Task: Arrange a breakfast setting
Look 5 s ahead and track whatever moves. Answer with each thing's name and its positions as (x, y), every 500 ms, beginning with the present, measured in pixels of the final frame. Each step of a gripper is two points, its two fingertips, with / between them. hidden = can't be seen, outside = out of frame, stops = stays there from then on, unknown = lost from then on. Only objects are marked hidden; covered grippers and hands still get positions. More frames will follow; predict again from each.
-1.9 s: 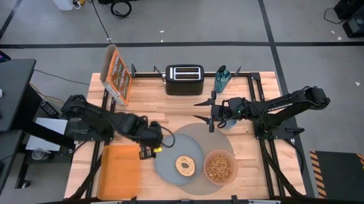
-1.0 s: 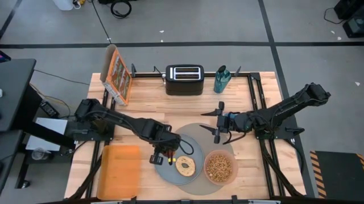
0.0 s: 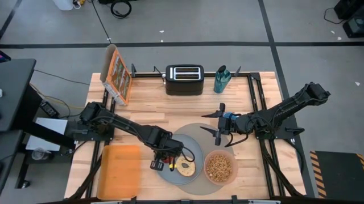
robot's left gripper: (165, 155)/(165, 155) (166, 152)/(164, 157) (159, 144)/(158, 151) (163, 145)/(162, 152) (163, 150)/(161, 157) (158, 147)/(157, 154) (164, 128)/(165, 135) (158, 125)/(158, 131) (152, 120)/(154, 126) (155, 123)/(156, 130) (155, 124)/(156, 131)
robot's right gripper: (200, 127)/(201, 117) (200, 127)/(201, 117) (200, 127)/(201, 117) (201, 128)/(202, 118) (200, 128)/(201, 118) (200, 128)/(201, 118) (200, 125)/(201, 115) (202, 117)/(205, 108) (206, 90)/(210, 82) (214, 71)/(218, 64) (221, 67)/(222, 60)

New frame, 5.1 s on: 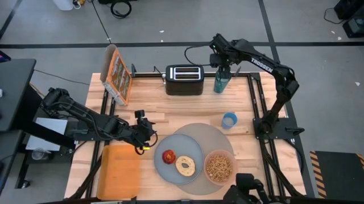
metal spoon: (220, 78) (220, 78) (220, 78) (220, 78) (220, 78) (220, 78) (218, 77) (216, 73) (220, 65) (204, 116) (207, 127)
robot's left gripper: (155, 124)/(156, 131) (155, 124)/(156, 131) (155, 124)/(156, 131) (155, 124)/(156, 131) (155, 124)/(156, 131) (155, 124)/(156, 131) (155, 124)/(156, 131) (155, 124)/(156, 131) (155, 125)/(156, 132) (158, 131)/(158, 139) (157, 134)/(157, 141)
robot's right gripper: (221, 67)/(222, 60) (222, 69)/(222, 62) (220, 71)/(220, 65) (221, 70)/(221, 67) (224, 71)/(224, 70) (224, 68)/(224, 68) (222, 66)/(222, 66) (222, 61)/(222, 60) (228, 56)/(228, 55) (210, 101)/(210, 100) (208, 118)/(208, 117)

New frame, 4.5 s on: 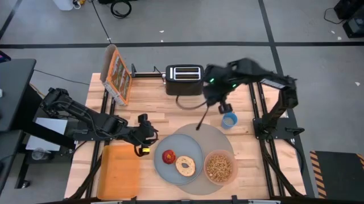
metal spoon: (204, 116) (207, 127) (210, 138) (207, 145) (205, 152) (205, 157) stops
robot's left gripper: (158, 131)/(158, 139) (157, 134)/(157, 141) (157, 133)/(157, 140) (157, 131)/(157, 139) (157, 131)/(157, 139) (157, 131)/(157, 139) (158, 132)/(158, 139) (159, 134)/(158, 142) (151, 125)/(151, 131) (143, 117)/(143, 119) (140, 118)/(140, 118)
robot's right gripper: (210, 101)/(210, 100) (208, 118)/(208, 117) (210, 123)/(209, 123) (207, 131)/(206, 131) (204, 137)/(204, 137) (204, 144)/(204, 144) (205, 144)/(204, 142) (203, 134)/(201, 131) (207, 119)/(206, 115) (223, 105)/(223, 103) (233, 102)/(233, 101)

